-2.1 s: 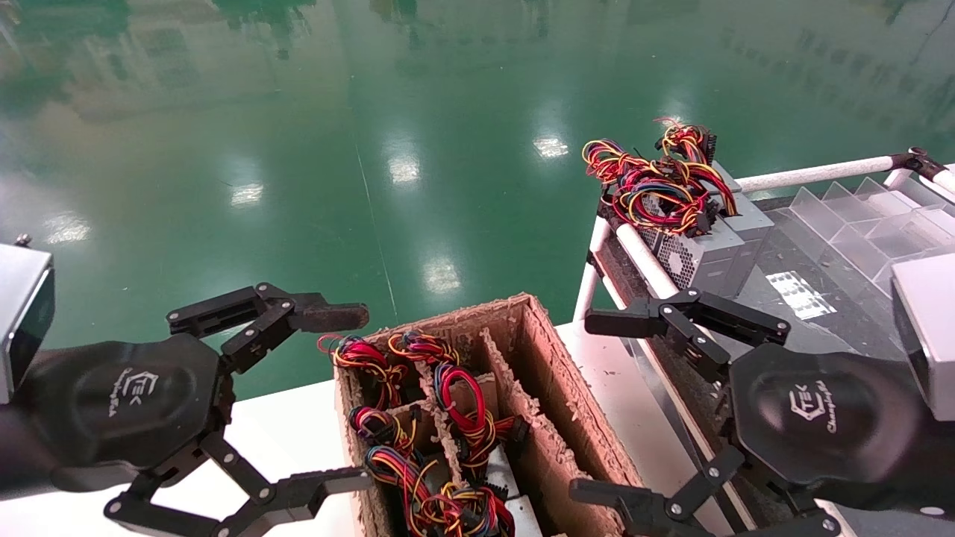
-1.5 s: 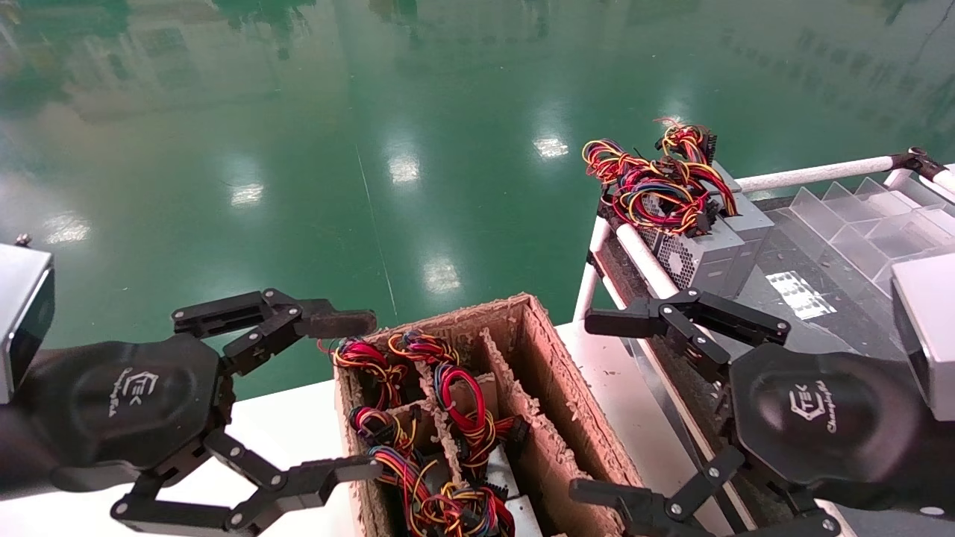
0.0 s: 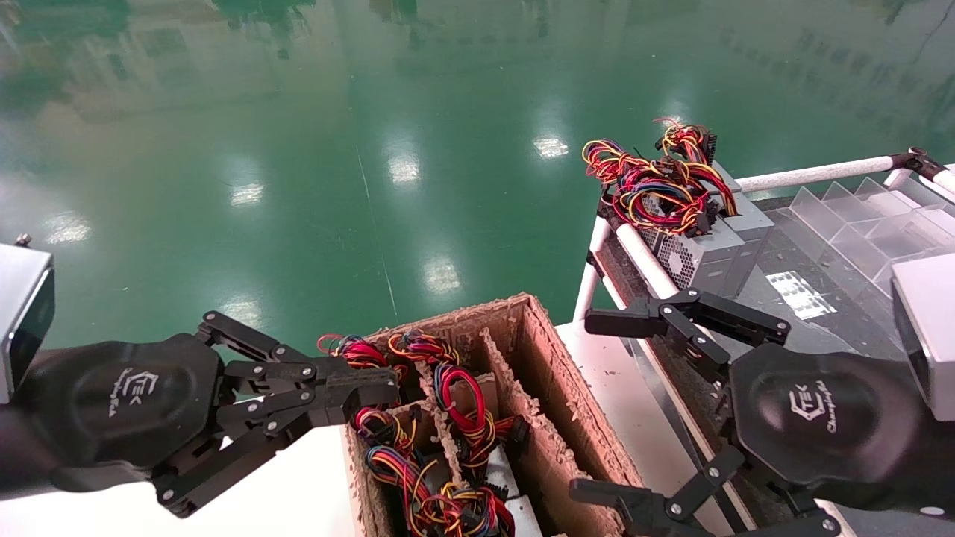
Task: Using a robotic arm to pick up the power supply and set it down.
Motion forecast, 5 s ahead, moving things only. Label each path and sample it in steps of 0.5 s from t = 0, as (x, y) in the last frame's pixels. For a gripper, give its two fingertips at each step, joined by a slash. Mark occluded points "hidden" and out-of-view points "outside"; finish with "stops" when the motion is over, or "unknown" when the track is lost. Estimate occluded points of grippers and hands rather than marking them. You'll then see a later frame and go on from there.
grey power supply with coloured cables: (491, 516) (491, 516) (491, 516) (491, 516) (491, 516) (491, 516) (492, 515) (506, 457) (520, 399) (585, 303) (717, 248)
robot's left gripper: (397, 392)/(397, 383) (397, 399)/(396, 376) (390, 430)/(390, 350) (373, 466)/(376, 325) (363, 482)/(368, 316) stops
robot's right gripper: (576, 487)/(584, 353) (581, 488)/(593, 371) outside/(532, 458) outside/(478, 474) outside/(460, 475) (441, 536)/(452, 495) (443, 513)/(449, 492) (452, 468)/(458, 450) (490, 351)/(496, 335) (593, 166)/(600, 154) (752, 93)/(761, 83)

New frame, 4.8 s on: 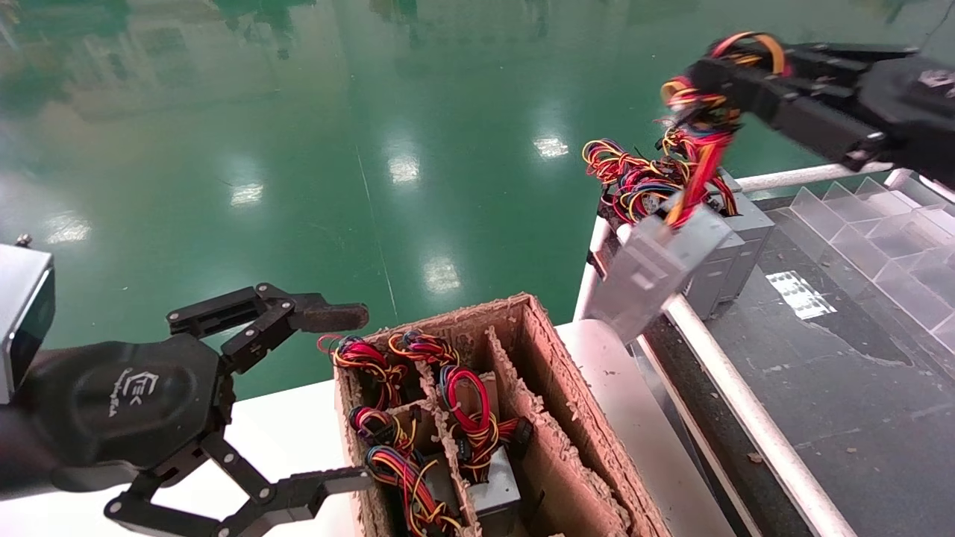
grey power supply with coloured cables: (670, 239) (788, 263) (798, 270) (809, 277) (800, 263) (794, 261) (791, 257) (785, 235) (764, 212) (750, 207) (745, 193)
robot's right gripper: (688, 101)/(697, 91) (831, 114)/(841, 104) (879, 167)/(889, 157) (858, 162)/(868, 153) (840, 148)/(851, 139) (827, 141)/(838, 133) (815, 132)/(826, 124) (802, 110)/(814, 103) (763, 104)/(774, 97) (733, 104)/(744, 96) (722, 89)/(733, 81)

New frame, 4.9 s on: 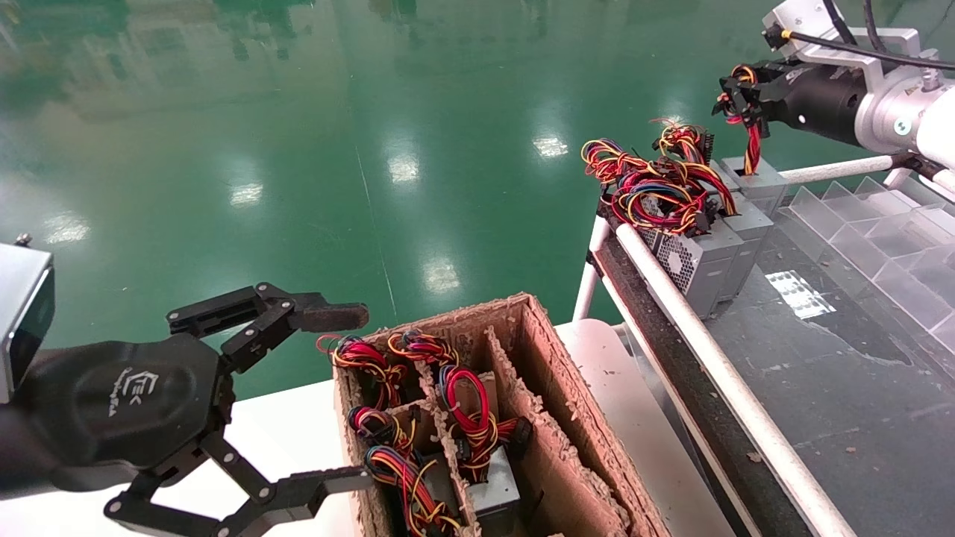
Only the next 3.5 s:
robot's right gripper: (724, 89)/(735, 82) (714, 95)/(725, 87) (717, 89)/(735, 77) outside outside outside (653, 126)/(696, 76) unknown

